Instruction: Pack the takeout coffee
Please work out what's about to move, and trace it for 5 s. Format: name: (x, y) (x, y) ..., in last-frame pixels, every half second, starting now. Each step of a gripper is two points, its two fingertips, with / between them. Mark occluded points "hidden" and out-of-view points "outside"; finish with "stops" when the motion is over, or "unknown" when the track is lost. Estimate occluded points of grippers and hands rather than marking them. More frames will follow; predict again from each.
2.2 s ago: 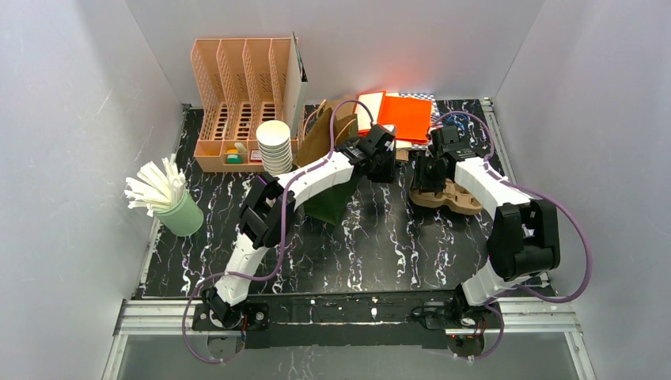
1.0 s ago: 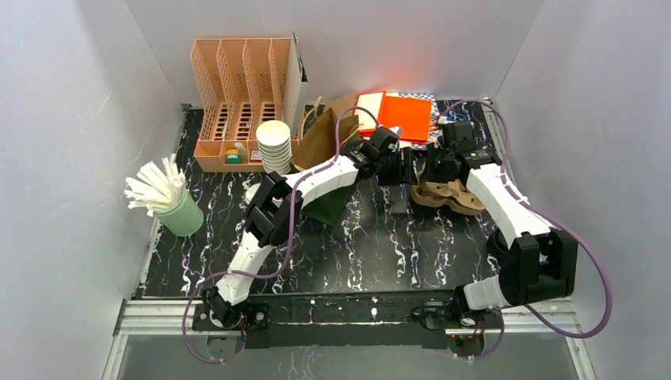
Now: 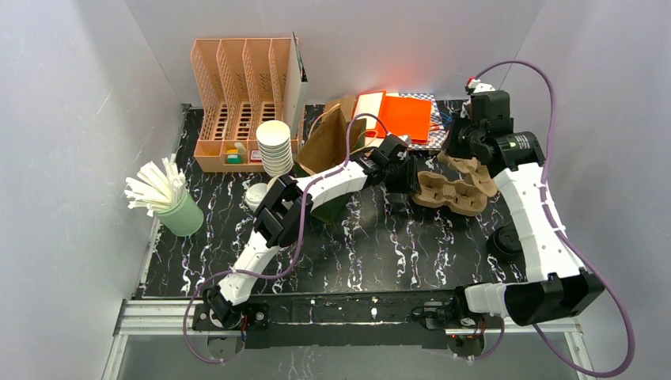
brown pulp cup carrier: (469, 171) (447, 225) (427, 236) (403, 243) (403, 244) (403, 244) (399, 237) (403, 199) (389, 154) (372, 116) (374, 113)
robot's left gripper: (409, 193)/(421, 192) (411, 186)/(424, 187) (404, 149)/(418, 150) (353, 139)/(369, 143) (301, 129)/(316, 133) (291, 125)/(307, 128) (290, 124)/(306, 127) (293, 143)/(310, 147) (288, 140)/(313, 140) (308, 135)/(331, 137) (302, 128)/(324, 130)
robot's right gripper: (444, 146)/(446, 147) (432, 202)/(435, 203) (406, 213)/(413, 216) (389, 226)/(415, 235) (394, 239)/(421, 251) (394, 236)/(411, 244) (395, 238)/(410, 243) (393, 195)/(408, 197) (398, 130)/(412, 129) (368, 109)/(380, 106) (375, 106)/(387, 103)

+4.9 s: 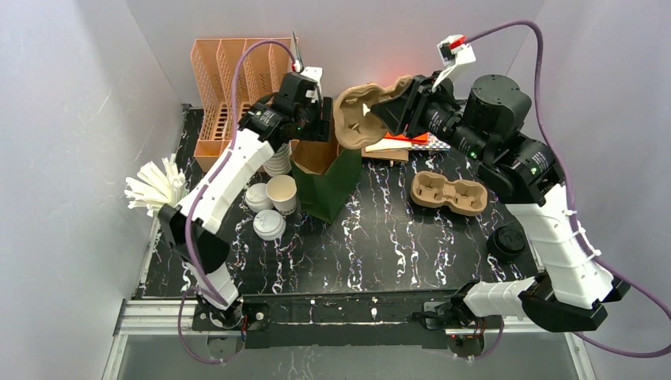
green paper bag: (328, 162) (328, 162) (332, 171) (353, 191) (357, 202) (352, 206) (354, 210) (358, 212) (363, 212) stops
brown pulp cup carrier: (374, 113) (370, 114) (367, 111) (358, 130) (348, 166) (347, 190) (355, 193) (360, 197) (365, 204) (365, 210) (360, 209)
robot's left gripper: (306, 130)/(327, 133) (293, 124)/(314, 127) (319, 134)/(321, 134) (344, 150)/(345, 150) (359, 168)/(360, 168) (357, 173)/(359, 174) (351, 172)/(352, 172) (349, 172)/(351, 173) (358, 176)/(359, 177) (356, 171)/(357, 171) (345, 162)/(347, 163)
robot's right gripper: (373, 105)/(385, 102) (371, 106)/(381, 103) (368, 103)/(379, 100) (359, 113)/(368, 108) (344, 162)/(350, 158) (344, 186)/(349, 182) (354, 183)/(359, 179) (363, 183)/(370, 179) (374, 195)/(383, 190) (371, 203)/(380, 197) (362, 206)/(370, 199)

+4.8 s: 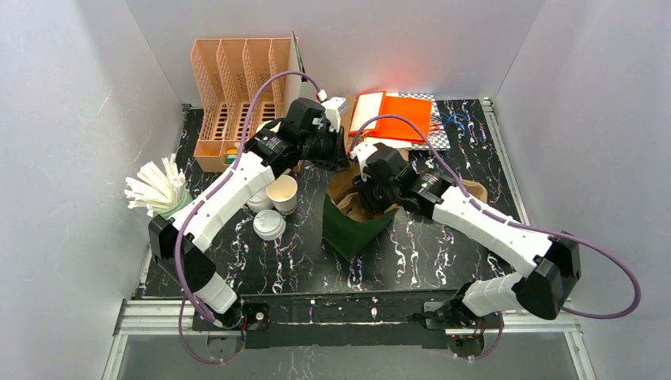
green paper bag: (362, 208) (360, 204) (358, 203) (356, 206) (355, 211) (355, 212) (352, 214) (351, 218) (354, 219) (358, 209) (356, 217)
robot's left gripper: (347, 164)/(349, 164) (339, 158)/(341, 158) (333, 151)/(335, 152) (329, 156)/(331, 157) (329, 164)/(330, 165) (331, 170)/(333, 170) (329, 173)/(331, 174) (326, 174)/(328, 175) (329, 174)/(330, 174) (331, 168)/(333, 168) (339, 177)/(341, 177)
robot's right gripper: (364, 204)/(372, 198) (361, 211)/(369, 205) (359, 223)/(366, 217) (356, 230)/(363, 224) (358, 236)/(366, 228) (354, 245)/(372, 231) (352, 247)/(369, 234) (354, 250)/(369, 238) (355, 252)/(371, 240) (350, 239)/(373, 220) (351, 221)/(376, 202)

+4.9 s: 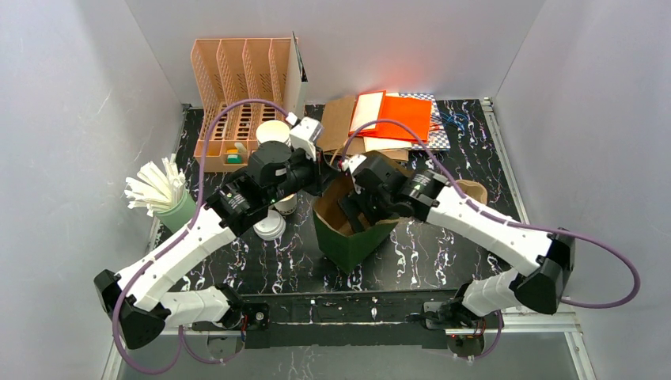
green paper bag: (356, 216) (356, 226) (355, 228) (353, 224) (350, 210) (361, 207) (363, 202) (364, 200) (377, 186) (390, 172) (395, 168)
brown pulp cup carrier: hidden (356, 239) (356, 234) (354, 232) (346, 220) (352, 216) (359, 212) (360, 210) (373, 196) (386, 182) (391, 178)
robot's left gripper: (339, 172)/(341, 173) (341, 186)/(343, 187) (334, 182)/(348, 187) (331, 187)/(346, 193) (319, 176)/(345, 184) (298, 169)/(326, 175) (272, 170)/(298, 166) (260, 210)/(289, 198) (256, 215)/(286, 197) (258, 216)/(288, 198) (266, 208)/(281, 196)
robot's right gripper: (354, 228)/(379, 209) (353, 189)/(379, 175) (381, 195)/(407, 189) (396, 206)/(401, 205) (376, 171)/(378, 170) (371, 162)/(373, 161) (353, 166)/(381, 151) (369, 167)/(393, 157) (378, 159)/(378, 159) (397, 138)/(422, 135) (403, 124)/(434, 124)

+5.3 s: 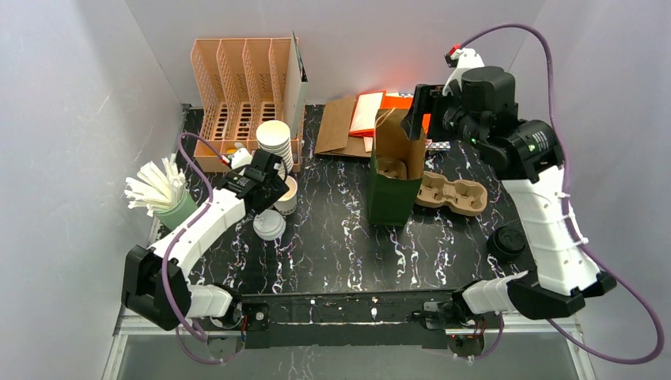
white paper cup: (283, 194) (293, 201) (301, 207) (304, 214) (307, 221) (309, 227) stops
robot's left gripper: (265, 202)/(279, 190) (278, 201)/(279, 200) (287, 214)/(288, 213) (292, 228)/(295, 227) (263, 222)/(295, 211) (249, 229)/(278, 213) (250, 224)/(281, 216) (249, 221)/(279, 213) (251, 222)/(280, 213) (254, 223)/(278, 216) (256, 207)/(279, 198)
robot's right gripper: (402, 122)/(433, 120) (385, 121)/(409, 115) (365, 136)/(384, 129) (359, 140)/(376, 133) (358, 142)/(375, 135) (353, 146)/(370, 138) stops

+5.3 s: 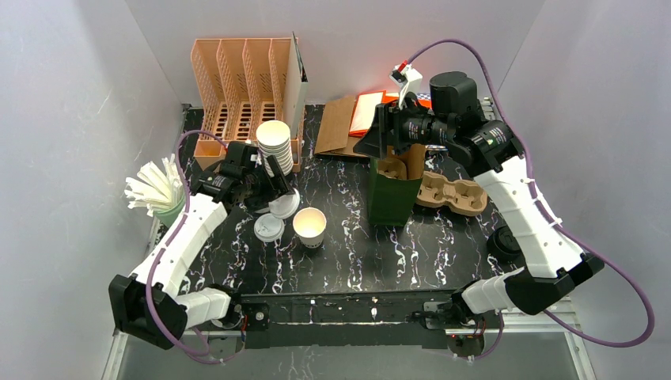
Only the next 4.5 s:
white cup lid: (284, 203) (309, 214) (311, 213) (308, 220) stops
robot's left gripper: (271, 203)/(293, 192) (295, 211)/(320, 206) (298, 204)/(325, 205) (294, 212)/(320, 215) (295, 214)/(323, 217) (293, 212)/(326, 215) (284, 213)/(312, 208) (278, 235)/(295, 225) (271, 232)/(283, 219) (273, 230)/(284, 219)
robot's right gripper: (354, 147)/(371, 138) (344, 161)/(361, 155) (342, 166)/(360, 159) (342, 167)/(360, 160) (342, 168)/(360, 161) (342, 168)/(360, 161) (337, 184)/(352, 177) (312, 224)/(331, 203) (304, 230)/(321, 207) (299, 225)/(316, 202)

